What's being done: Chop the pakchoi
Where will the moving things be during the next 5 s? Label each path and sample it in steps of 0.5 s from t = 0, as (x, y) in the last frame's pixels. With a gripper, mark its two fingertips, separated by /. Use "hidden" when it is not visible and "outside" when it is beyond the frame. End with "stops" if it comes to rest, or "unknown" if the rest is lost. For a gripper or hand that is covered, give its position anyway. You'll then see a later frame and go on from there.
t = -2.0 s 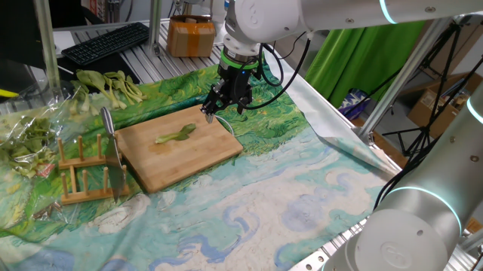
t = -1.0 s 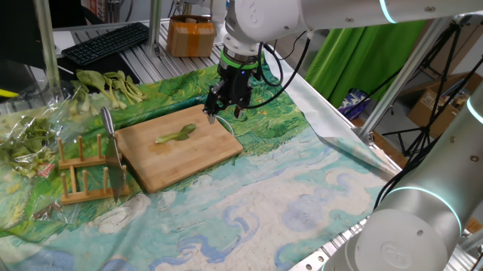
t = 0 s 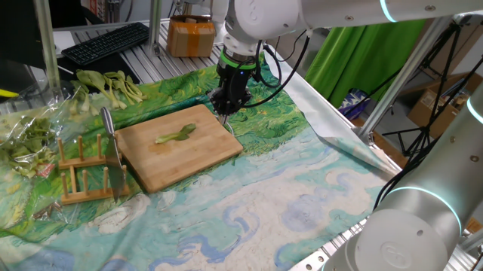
gripper: (221, 123)/(221, 123) (212, 128)/(212, 128) (198, 138)/(198, 138) (190, 144)/(190, 144) (183, 149)/(183, 149) (178, 151)/(178, 151) (177, 151)/(177, 151) (178, 150)/(178, 150) (178, 150)/(178, 150) (177, 150)/(177, 150) (174, 151)/(174, 151)

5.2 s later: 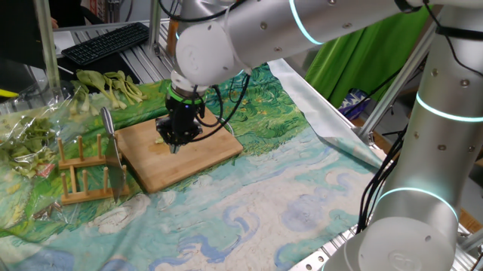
gripper: (173, 151)/(173, 151) (157, 145)/(168, 146) (142, 142)/(157, 144) (128, 142)/(143, 145) (118, 145)/(133, 148) (112, 149)/(128, 151) (110, 152)/(125, 154) (110, 155)/(124, 158) (110, 158)/(125, 161) (113, 159)/(121, 161) (114, 159)/(121, 161)

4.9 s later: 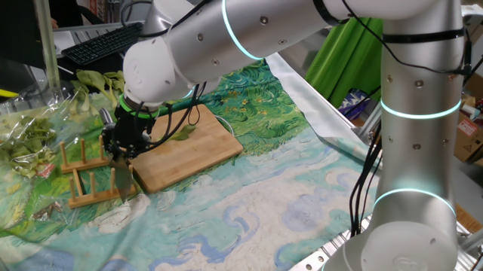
steel kitchen knife: (117, 157) (117, 157) (117, 157) (117, 157) (117, 157) (116, 157) (115, 157) (113, 157) (109, 156) (107, 149) (112, 134)
gripper: (114, 160)/(121, 161) (114, 159)/(121, 161) (113, 159)/(120, 161) (114, 159)/(121, 161) (113, 160)/(121, 161) (110, 160)/(117, 162) (109, 161)/(116, 163) (110, 161)/(111, 161) (107, 159)/(107, 159) (108, 152)/(109, 152) (110, 139)/(111, 139)

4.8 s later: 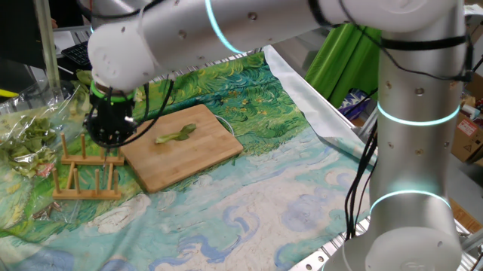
steel kitchen knife: (108, 142) (117, 122) (124, 111) (141, 107) (154, 113) (155, 123) (150, 132) (150, 135) (156, 132) (162, 130) (163, 128)
gripper: (110, 149)/(110, 149) (113, 135)/(114, 135) (123, 123)/(123, 123) (135, 115)/(135, 115) (147, 111)/(148, 111) (152, 123)/(152, 123) (146, 130)/(146, 130) (146, 134)/(147, 134) (148, 135)/(148, 134) (156, 131)/(156, 131) (157, 129)/(157, 129)

